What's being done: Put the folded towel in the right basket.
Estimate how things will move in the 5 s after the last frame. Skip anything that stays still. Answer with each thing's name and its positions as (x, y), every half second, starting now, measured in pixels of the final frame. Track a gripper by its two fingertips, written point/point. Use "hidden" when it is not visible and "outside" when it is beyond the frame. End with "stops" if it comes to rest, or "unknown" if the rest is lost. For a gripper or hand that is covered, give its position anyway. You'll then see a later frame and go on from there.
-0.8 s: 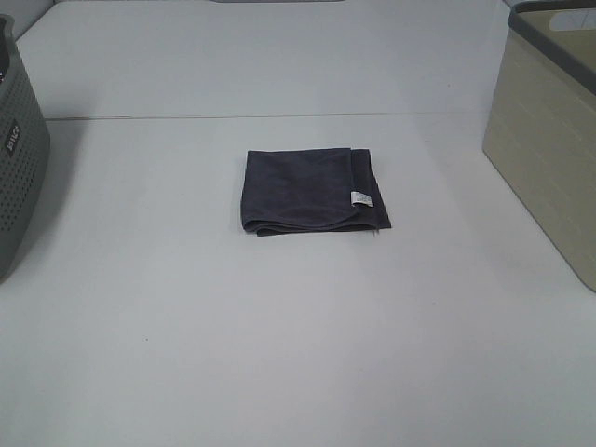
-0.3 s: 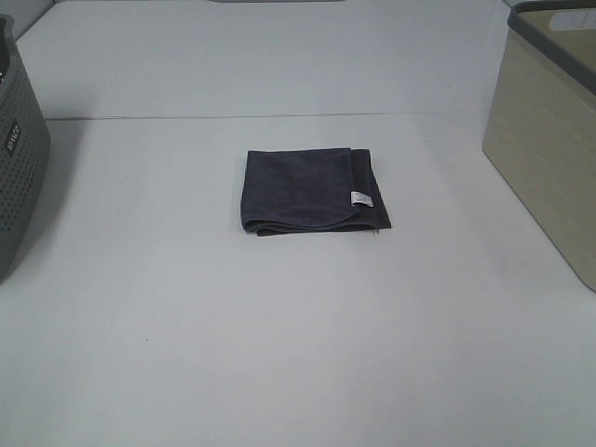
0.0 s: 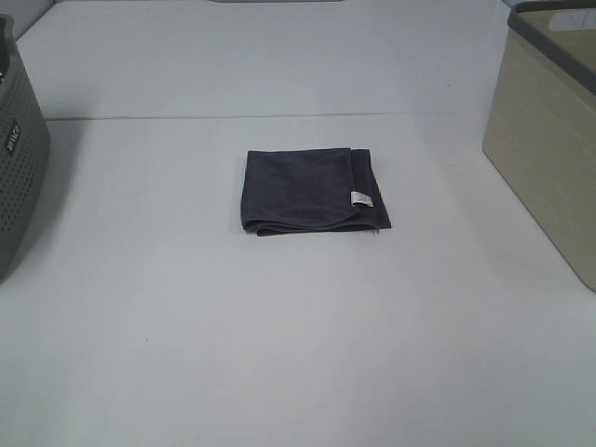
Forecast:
black robot gripper: outside outside outside outside outside outside outside outside (414, 85)/(483, 121) (385, 113)/(449, 144) (351, 145)/(409, 171)

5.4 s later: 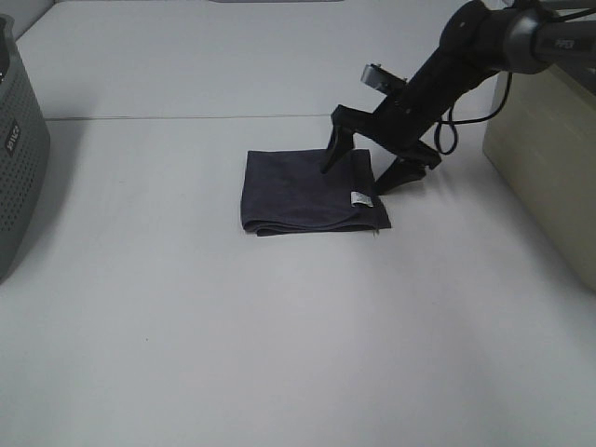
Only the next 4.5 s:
dark folded towel: (313, 191) (281, 195) (295, 148) (388, 25) hidden hidden (584, 6) hidden hidden hidden
black robot gripper: (324, 171)/(377, 192) (304, 188)/(335, 195) (290, 200)/(304, 197) outside outside outside outside outside outside outside

